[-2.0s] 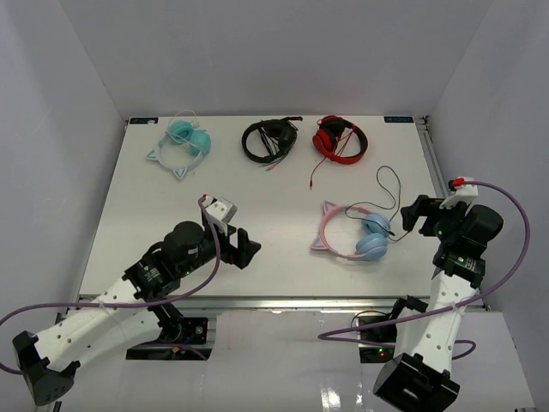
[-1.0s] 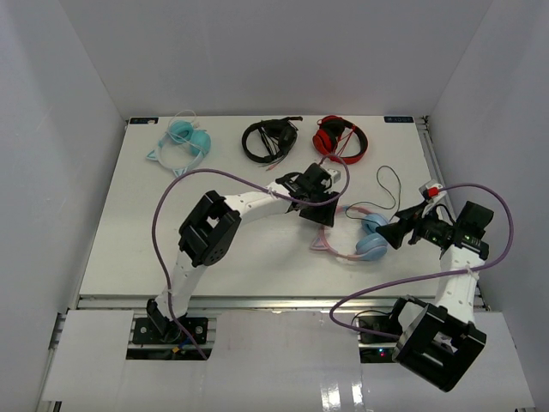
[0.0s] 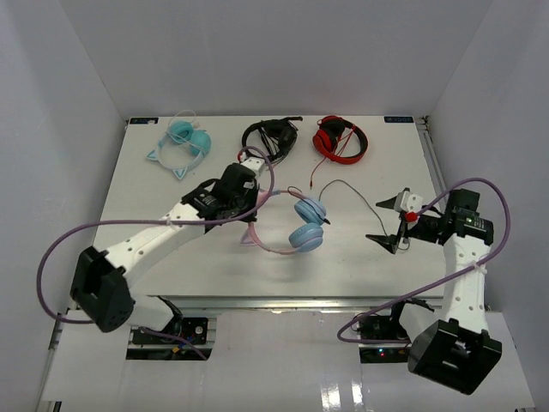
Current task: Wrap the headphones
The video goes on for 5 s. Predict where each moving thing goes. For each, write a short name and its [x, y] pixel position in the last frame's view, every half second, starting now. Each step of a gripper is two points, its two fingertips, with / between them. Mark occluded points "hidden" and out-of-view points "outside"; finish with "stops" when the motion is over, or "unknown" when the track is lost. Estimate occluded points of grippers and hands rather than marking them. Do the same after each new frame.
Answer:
pink and blue cat-ear headphones: [286, 221] [282, 217] [289, 204] [293, 195] [285, 156] [292, 144] [294, 192] [297, 230] [295, 223] [298, 204] [298, 202]
robot's left gripper: [254, 213]/[256, 213] [246, 210]/[248, 210] [253, 193]/[254, 193] [258, 189]/[259, 190] [238, 157]/[240, 156] [250, 159]/[252, 159] [260, 192]/[262, 192] [268, 218]/[270, 218] [267, 208]/[268, 209] [267, 189]/[269, 189] [266, 186]/[268, 187]
robot's right gripper: [366, 233]/[375, 204] [325, 225]/[330, 199] [308, 228]/[307, 199] [305, 219]/[306, 200] [313, 204]/[313, 204] [325, 193]/[325, 193] [331, 178]/[332, 175] [325, 184]/[329, 175] [322, 198]/[324, 191] [316, 214]/[320, 191] [313, 229]/[313, 208]

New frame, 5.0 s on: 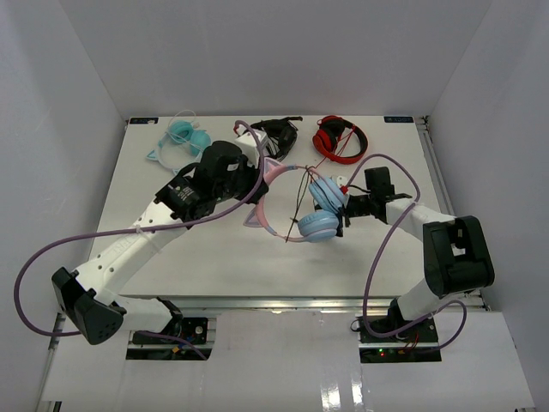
pink and blue cat-ear headphones: [298, 202] [302, 179] [278, 131] [298, 164] [317, 218] [309, 236] [300, 236] [289, 224] [273, 208] stops
robot's left gripper: [266, 187]/[267, 188] [268, 170]/[269, 170] [240, 149]/[241, 148] [261, 175]/[263, 174] [287, 211]/[288, 211] [278, 230]/[279, 231] [274, 228]/[275, 228] [263, 220]/[265, 220] [239, 207]/[240, 207] [230, 207]/[247, 206] [226, 186]/[250, 187]
robot's right gripper: [314, 230]/[314, 208] [310, 207]/[310, 205] [321, 196]/[321, 195] [321, 202]/[321, 202] [327, 198]/[327, 197] [327, 208]/[329, 197] [335, 210]/[342, 191] [338, 213]/[351, 192] [341, 213]/[356, 193] [341, 216]/[356, 197] [341, 231]/[350, 207]

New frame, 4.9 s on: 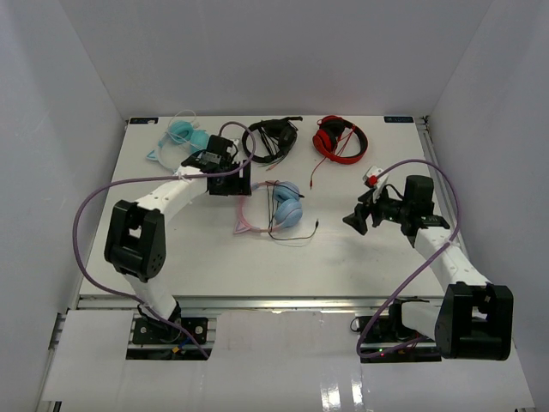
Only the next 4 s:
robot's left gripper: [228, 193]/[250, 194] [209, 205]/[234, 210] [197, 210]/[223, 217] [195, 209]/[222, 216] [195, 210]/[222, 216] [196, 210]/[223, 216] [196, 210]/[223, 217] [202, 210]/[228, 219] [214, 214]/[237, 226]
robot's right gripper: [343, 219]/[357, 199] [325, 260]/[318, 234] [311, 246]/[307, 233] [311, 223]/[311, 223] [278, 195]/[278, 195] [261, 191]/[258, 186] [264, 195]/[257, 172] [298, 178]/[309, 150] [360, 204]/[388, 197]

